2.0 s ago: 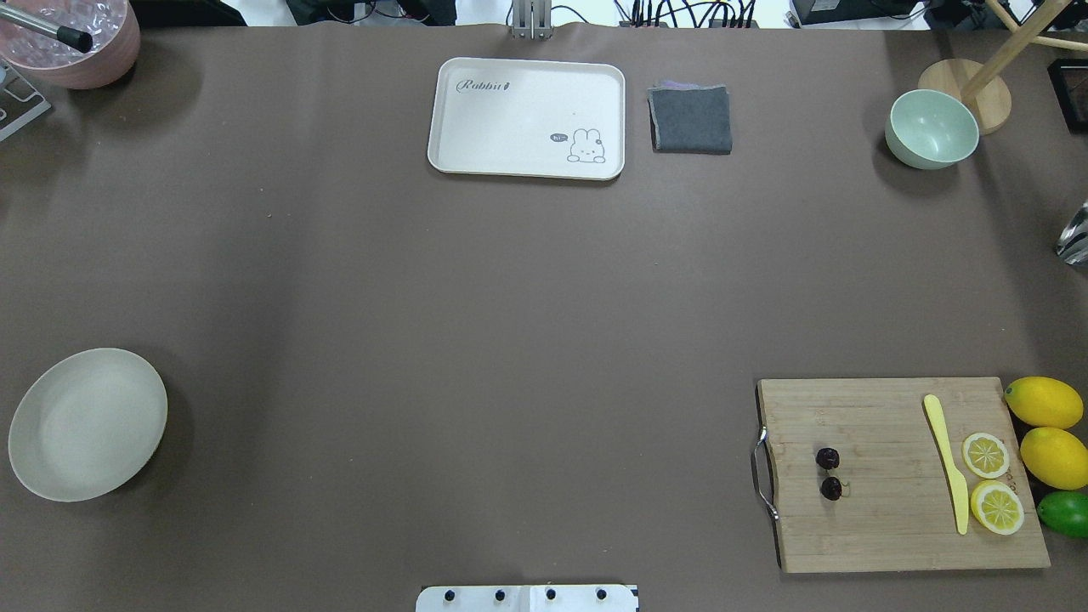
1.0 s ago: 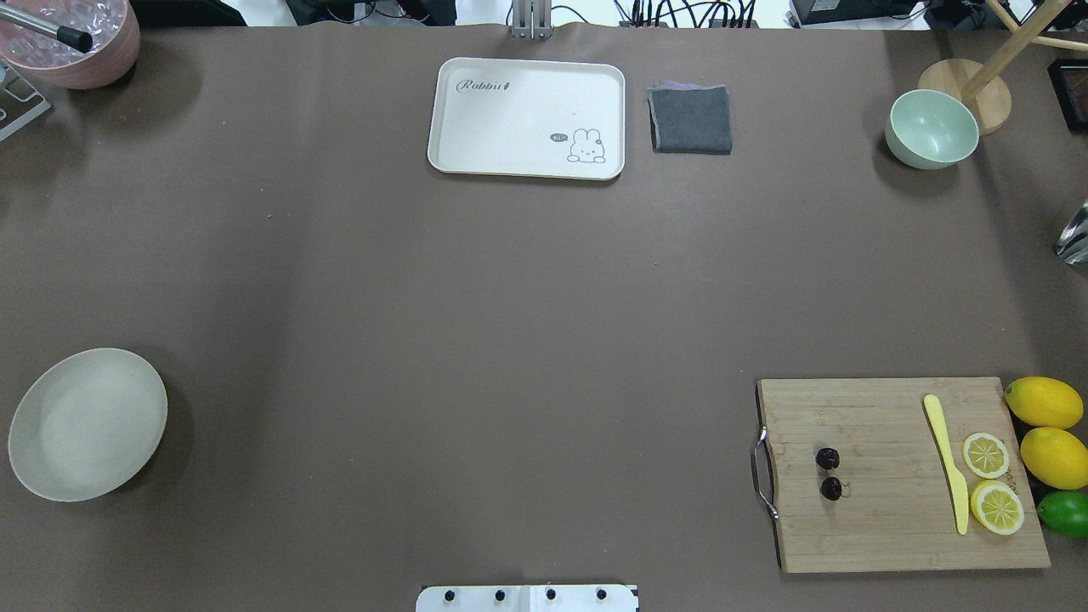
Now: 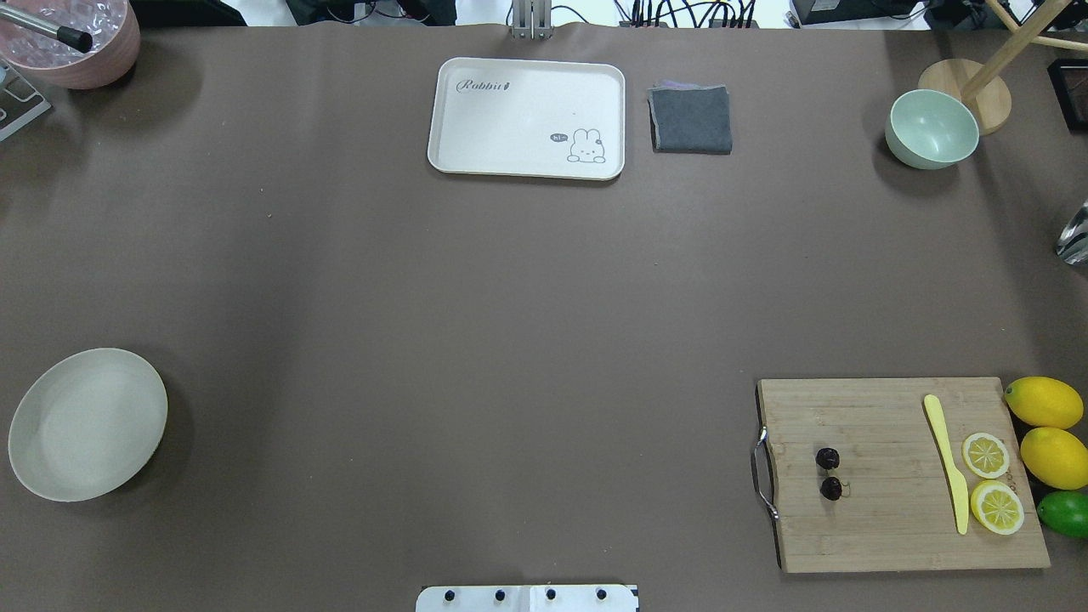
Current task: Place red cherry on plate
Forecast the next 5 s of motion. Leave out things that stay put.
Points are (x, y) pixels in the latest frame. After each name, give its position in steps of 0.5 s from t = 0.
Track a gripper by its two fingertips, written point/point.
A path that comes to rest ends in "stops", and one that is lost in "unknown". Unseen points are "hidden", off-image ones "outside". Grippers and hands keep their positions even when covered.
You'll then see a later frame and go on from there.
round cream plate: (88, 425) (88, 425) (88, 425) (88, 425) (87, 424) (94, 418) (124, 381) (237, 275) (385, 241) (474, 277) (513, 321)
robot's left gripper: outside outside outside/(16, 342) (1, 383)/(41, 400) (18, 395)/(38, 404) (36, 397)/(38, 398) (57, 382)/(59, 382) (165, 258)/(166, 258) (334, 235)/(336, 235) (420, 301)/(422, 301) (450, 341)/(452, 340)

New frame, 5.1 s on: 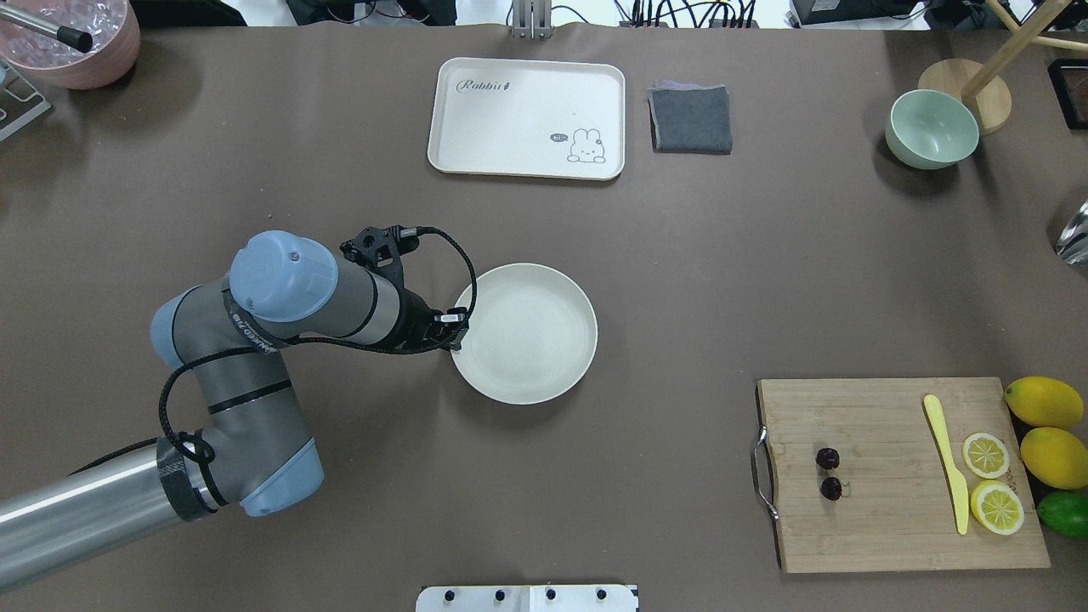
pair of dark red cherries: (830, 473) (830, 473) (830, 473) (830, 473) (830, 473) (830, 473) (830, 476) (830, 476) (831, 471) (831, 449) (768, 410)
robot's left gripper: (453, 342)/(456, 341) (432, 328)/(463, 318) (369, 249)/(427, 233) (314, 207)/(375, 204) (301, 205)/(362, 203) (301, 206)/(362, 203) (301, 206)/(362, 204) (301, 206)/(362, 204) (301, 206)/(362, 204) (300, 205)/(361, 203) (280, 202)/(342, 199)
robot's right gripper: outside (1047, 240)/outside (939, 304)/(1009, 325) (823, 386)/(891, 404) (801, 455)/(869, 466) (825, 473)/(876, 479) (837, 483)/(863, 486) (836, 488)/(858, 490) (843, 482)/(844, 482) (843, 457)/(843, 457) (801, 424)/(801, 425)

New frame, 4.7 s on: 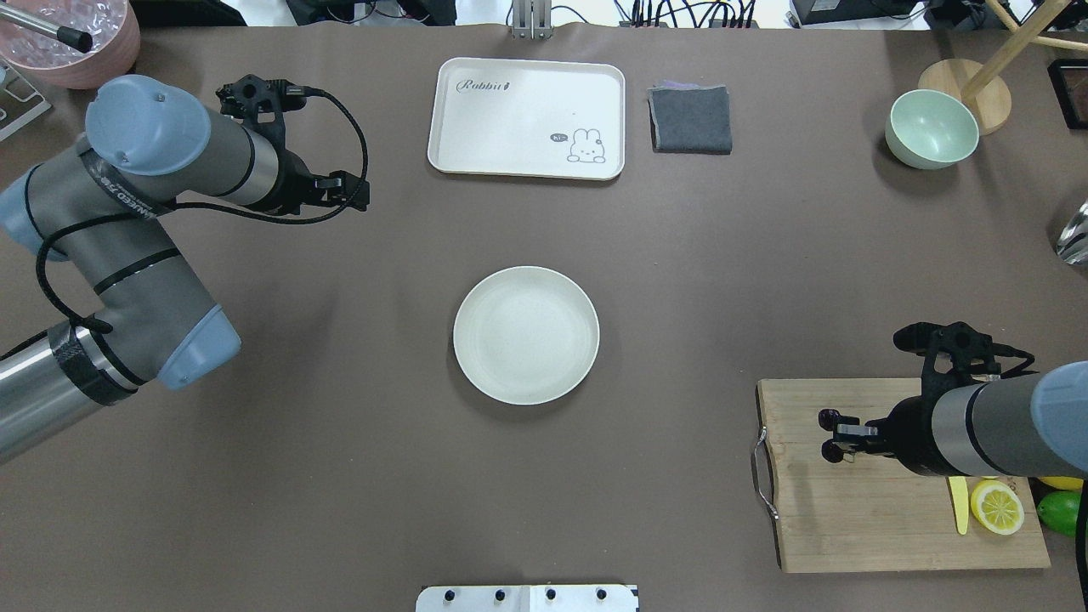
pair of dark red cherries: (831, 435) (721, 391) (608, 348) (531, 326) (518, 339) stops
robot's left gripper: (299, 206)/(360, 204) (249, 191)/(311, 188) (188, 178)/(252, 182) (177, 181)/(241, 186) (176, 183)/(240, 188) (145, 181)/(209, 193) (11, 153)/(77, 175) outside outside outside outside
robot's right gripper: (839, 443)/(840, 443) (738, 399)/(738, 399) (596, 343)/(596, 343) (536, 331)/(536, 331) (520, 340)/(527, 341) (549, 301)/(595, 310) (702, 241)/(769, 246) (937, 217)/(1003, 213) outside outside outside

